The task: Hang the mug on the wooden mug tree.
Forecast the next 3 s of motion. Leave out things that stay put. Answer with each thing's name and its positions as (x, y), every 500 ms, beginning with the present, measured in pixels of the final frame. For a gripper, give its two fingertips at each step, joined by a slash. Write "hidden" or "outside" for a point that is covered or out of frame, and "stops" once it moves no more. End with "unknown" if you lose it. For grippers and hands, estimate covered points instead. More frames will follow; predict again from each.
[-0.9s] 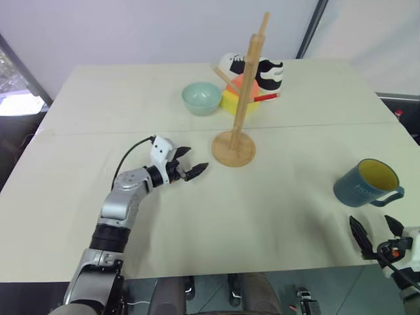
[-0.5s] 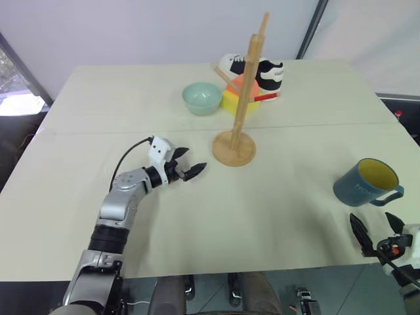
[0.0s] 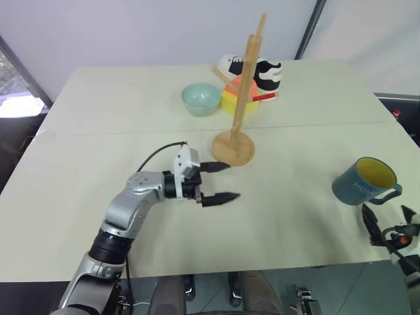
blue mug with yellow interior: (366, 181) (365, 181) (365, 180) (352, 173) (300, 145) (276, 128) (259, 112)
left gripper: (230, 165)/(240, 194) (245, 175)/(253, 208) (245, 174)/(252, 207) (238, 168)/(247, 200) (211, 143)/(224, 170) (196, 133)/(212, 157) (184, 126)/(202, 149)
right gripper: (364, 203)/(402, 205) (372, 199)/(410, 203) (376, 195)/(408, 197) (367, 179)/(374, 177) (315, 132)/(319, 128) (289, 109)/(292, 105) (270, 93)/(272, 89)

